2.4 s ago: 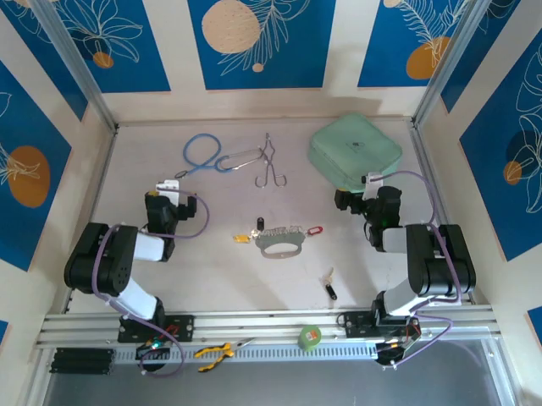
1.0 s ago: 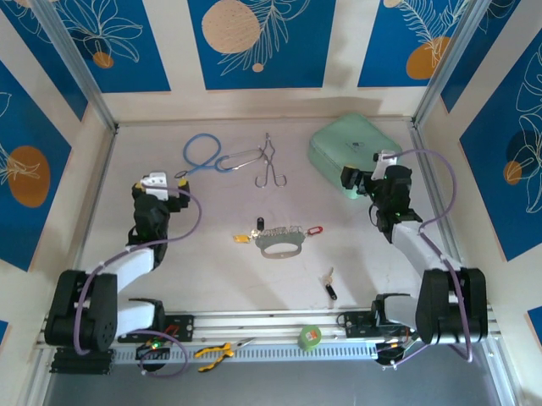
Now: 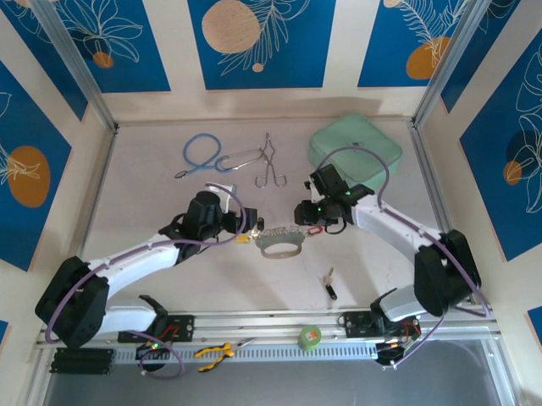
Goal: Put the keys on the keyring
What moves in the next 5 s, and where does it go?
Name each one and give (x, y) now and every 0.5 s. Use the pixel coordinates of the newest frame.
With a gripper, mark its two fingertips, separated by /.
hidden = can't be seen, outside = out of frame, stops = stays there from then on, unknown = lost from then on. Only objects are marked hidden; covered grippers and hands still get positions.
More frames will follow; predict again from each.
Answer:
metal keyring plate with tagged keys: (279, 240) (279, 240) (279, 240) (279, 240) (279, 240) (278, 240) (274, 234) (275, 222) (270, 232) (264, 243) (264, 245)
robot's left gripper: (230, 206)/(254, 211) (224, 215)/(248, 214) (222, 213)/(247, 212) (221, 213)/(246, 211) (219, 213)/(244, 211) (218, 213)/(243, 211) (211, 199)/(237, 206) (240, 205)/(243, 210) (258, 236)/(258, 236) (262, 237)/(262, 238) (260, 236)/(261, 241)
robot's right gripper: (297, 219)/(307, 219) (290, 221)/(296, 222) (291, 225)/(297, 226) (288, 227)/(294, 228) (288, 230)/(292, 230) (289, 231)/(289, 231) (277, 214)/(277, 214) (269, 209)/(269, 209) (264, 223)/(264, 223) (264, 232)/(264, 232) (264, 233)/(264, 233)

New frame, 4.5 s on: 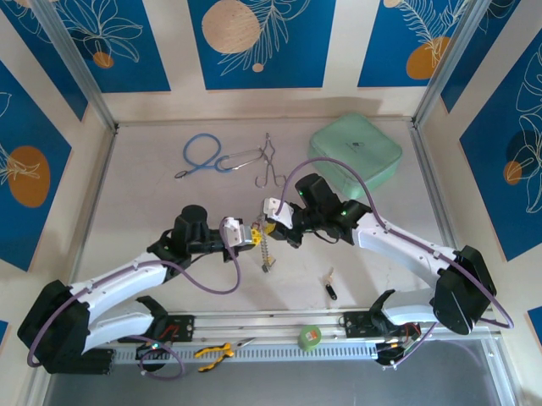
robot's right gripper: (264, 232)/(264, 232) (264, 233)/(264, 233) (264, 235)/(264, 235) (261, 235)/(261, 235) (260, 238)/(260, 238) (263, 239)/(263, 229) (309, 233)/(315, 233) (327, 284)/(337, 288) (322, 288)/(335, 292) (323, 285)/(327, 286) (317, 267)/(324, 268)

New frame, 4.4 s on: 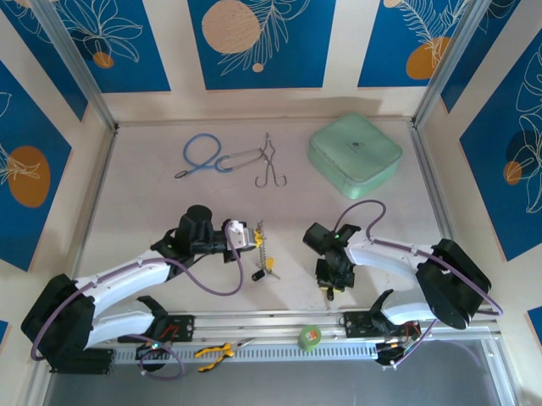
key with black tag: (329, 287) (326, 282) (323, 278) (320, 274) (320, 275) (318, 274) (314, 272) (312, 271) (300, 259) (285, 245) (275, 240)
robot's right gripper: (325, 288)/(330, 289) (318, 271)/(323, 272) (319, 265)/(326, 267) (318, 270)/(326, 272) (319, 271)/(324, 273) (321, 272)/(321, 272) (315, 266)/(315, 266) (308, 265)/(313, 266) (309, 263)/(309, 263) (286, 235)/(286, 235) (273, 236)/(273, 236)

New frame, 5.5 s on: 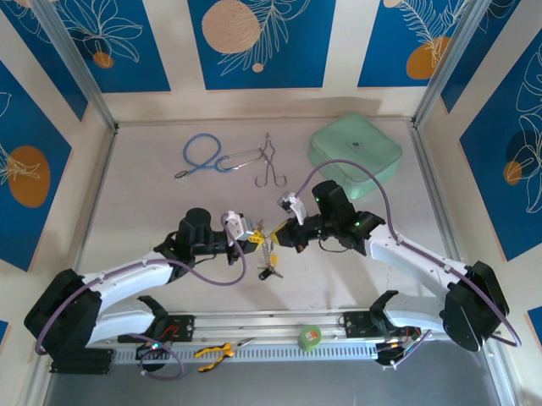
robot's right gripper: (271, 237)/(271, 237) (269, 236)/(269, 236) (270, 234)/(270, 234) (274, 229)/(278, 225) (277, 241)/(278, 233) (273, 240)/(273, 237) (272, 240)/(272, 240) (272, 240)/(272, 240) (271, 244)/(271, 242) (277, 244)/(278, 235) (286, 241)/(286, 239)

